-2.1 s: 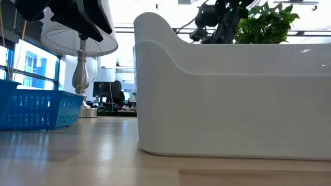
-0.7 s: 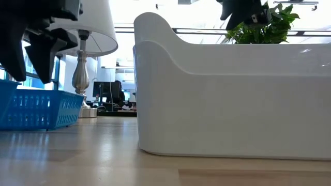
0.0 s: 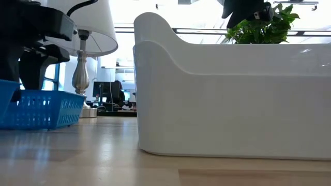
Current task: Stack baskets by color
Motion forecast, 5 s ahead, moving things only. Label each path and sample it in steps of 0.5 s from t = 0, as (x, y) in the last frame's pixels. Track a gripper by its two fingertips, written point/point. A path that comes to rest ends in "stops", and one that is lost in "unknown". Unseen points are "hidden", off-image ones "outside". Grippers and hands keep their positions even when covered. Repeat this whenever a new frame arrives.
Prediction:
blue perforated basket: (40, 110) (46, 110) (56, 89) (105, 48) (127, 35) (124, 40) (119, 45) (116, 47) (119, 45) (126, 41) (131, 39)
left gripper: (16, 101)/(33, 100) (23, 101)/(28, 99) (57, 71)/(61, 67) (110, 28)/(113, 25) (118, 20)/(122, 17) (110, 30)/(113, 28) (102, 38)/(105, 35) (98, 39)/(101, 36) (101, 38)/(104, 35) (107, 35)/(110, 32) (113, 32)/(116, 29)
right gripper: (223, 18)/(228, 28) (219, 20)/(225, 29) (217, 22)/(222, 30) (216, 23)/(221, 31) (189, 9)/(231, 17) (178, 3)/(214, 11) (165, 5)/(201, 10) (158, 18)/(197, 20) (161, 31)/(197, 32) (163, 36)/(198, 38) (168, 38)/(200, 41)

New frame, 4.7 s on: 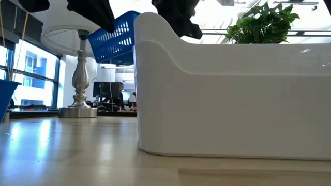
blue perforated basket: (129, 39) (131, 39) (145, 39) (161, 38) (177, 38) (177, 52) (175, 63) (174, 75) (173, 88) (172, 100) (172, 108)
left gripper: (111, 33)/(114, 30) (114, 30)/(117, 28) (106, 29)/(112, 28) (94, 27)/(106, 28) (82, 26)/(99, 28) (79, 18)/(94, 22) (77, 15)/(92, 20) stops
right gripper: (165, 37)/(200, 39) (170, 39)/(200, 42) (179, 34)/(202, 36) (189, 28)/(203, 29) (199, 22)/(204, 22) (197, 40)/(202, 39) (195, 52)/(200, 52) (194, 63)/(199, 63) (192, 76)/(198, 76) (189, 88)/(195, 88) (189, 89)/(207, 90)

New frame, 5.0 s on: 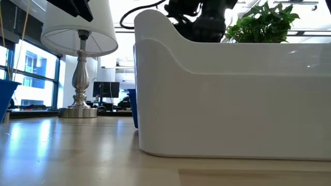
left gripper: (76, 17)/(91, 21) (76, 17)/(91, 21) (76, 17)/(91, 21) (76, 17)/(91, 21) (78, 16)/(91, 22) (78, 16)/(91, 22) (79, 16)/(91, 22) (79, 16)/(91, 22) (79, 16)/(91, 22) (86, 15)/(91, 15) (85, 17)/(88, 15)
right gripper: (189, 89)/(207, 90) (213, 72)/(231, 73) (261, 59)/(274, 60) outside outside outside outside outside outside outside outside

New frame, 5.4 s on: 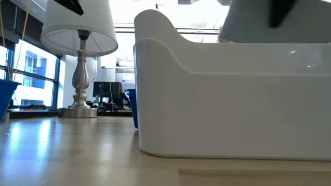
white plastic bin: (274, 30) (218, 38) (199, 50) (192, 56) (186, 59) hidden hidden hidden hidden hidden hidden
left gripper: (80, 15)/(83, 13) (78, 18)/(81, 16) (77, 19)/(80, 17) (77, 19)/(80, 17) (77, 19)/(80, 17) (77, 19)/(80, 17) (76, 20)/(79, 18) (79, 20)/(82, 18) (83, 20)/(87, 18) (98, 19)/(102, 17) (121, 21)/(124, 19)
right gripper: (273, 27)/(276, 25) (214, 27)/(216, 25) (194, 37)/(196, 35) (188, 41)/(190, 39) (183, 45)/(185, 43) (182, 60)/(185, 59) (180, 75)/(184, 74) (181, 61)/(182, 59) (181, 41)/(179, 36) (188, 23)/(188, 18) (192, 14)/(193, 10)

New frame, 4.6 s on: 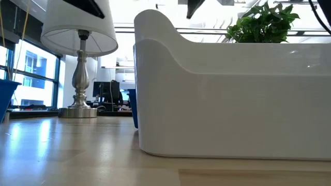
left gripper: (102, 19)/(105, 17) (126, 22)/(129, 20) (119, 36)/(122, 34) (108, 45)/(112, 43) (99, 47)/(105, 48) stops
right gripper: (189, 19)/(190, 14) (192, 13)/(194, 9) (190, 25)/(192, 21) (186, 44)/(189, 40) (182, 75)/(186, 73) (181, 93)/(185, 90) (181, 98)/(185, 96) (181, 99)/(185, 97) (181, 99)/(184, 98) (183, 90)/(185, 89) (187, 68)/(190, 67)

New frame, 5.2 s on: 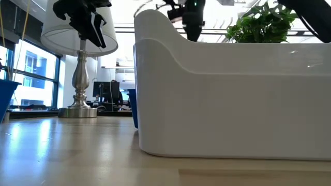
white plastic bin: hidden (181, 41) (194, 17) (222, 9) (239, 7) (244, 14) (249, 22) (250, 37) (249, 59) stops
nested white plastic bins: (238, 96) (238, 96) (238, 96) (238, 96) (238, 96) (238, 96) (240, 96) (245, 98) stops
left gripper: (99, 48)/(105, 48) (101, 49)/(104, 48) (98, 51)/(101, 50) (97, 51)/(100, 50) (97, 51)/(100, 50) (97, 51)/(100, 50) (97, 51)/(100, 50) (96, 51)/(99, 50) (93, 51)/(96, 49) (53, 36)/(66, 41) (9, 14)/(34, 29)
right gripper: (189, 61)/(191, 60) (184, 29)/(187, 27) outside outside outside outside outside outside outside outside outside

